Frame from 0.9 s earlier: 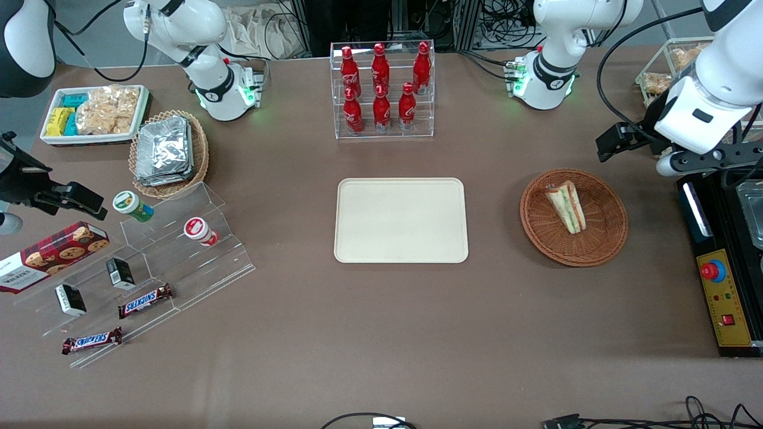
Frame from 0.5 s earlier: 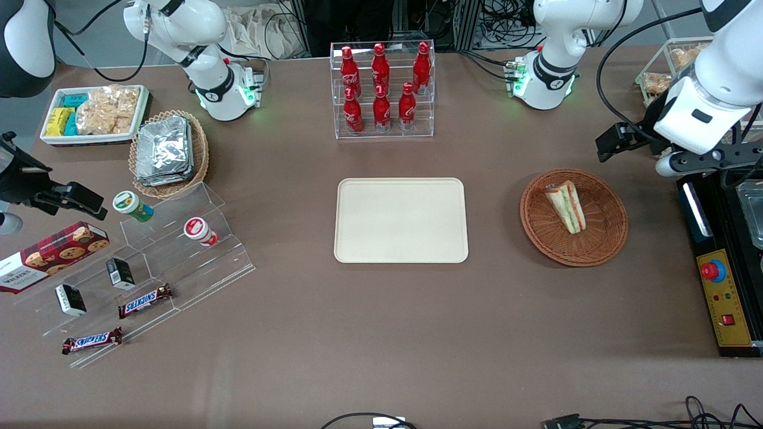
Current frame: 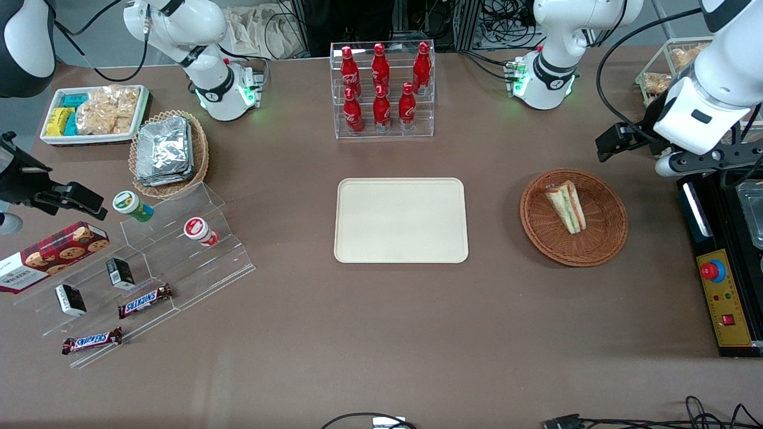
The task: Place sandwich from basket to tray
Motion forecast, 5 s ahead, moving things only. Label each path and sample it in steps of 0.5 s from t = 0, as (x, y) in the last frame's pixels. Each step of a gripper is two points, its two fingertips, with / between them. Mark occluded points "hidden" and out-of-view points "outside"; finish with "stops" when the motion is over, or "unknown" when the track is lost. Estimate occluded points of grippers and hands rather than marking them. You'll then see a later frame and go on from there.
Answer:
wrapped triangular sandwich: (566, 206) (566, 206) (566, 206) (566, 206) (566, 206) (566, 206) (566, 206) (570, 203) (613, 186) (641, 167) (563, 172)
gripper: (601, 157)/(650, 150) (593, 149)/(639, 140) (578, 148)/(617, 137) (572, 173)/(608, 163) (563, 203)/(593, 192) (552, 210)/(579, 199) (554, 209)/(573, 201) (562, 205)/(572, 201) (603, 188)/(611, 185) (648, 158)/(659, 156) (560, 163)/(570, 162)

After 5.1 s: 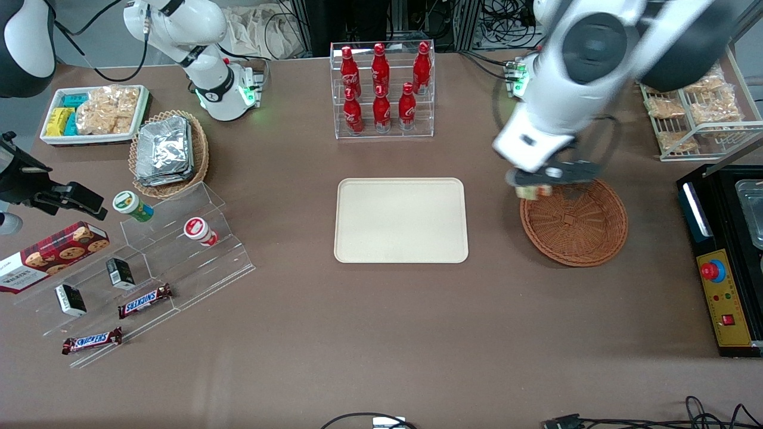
wrapped triangular sandwich: (535, 176) hidden hidden hidden hidden hidden hidden hidden (444, 214) stops
gripper: (526, 159)/(536, 158) (461, 160)/(471, 159) (444, 180)/(452, 180) (437, 195)/(444, 195) (441, 207)/(448, 208) (438, 209)/(455, 211) (432, 209)/(462, 211) (432, 211)/(463, 213) (449, 199)/(486, 198) (541, 182)/(586, 177) (622, 178)/(667, 170)

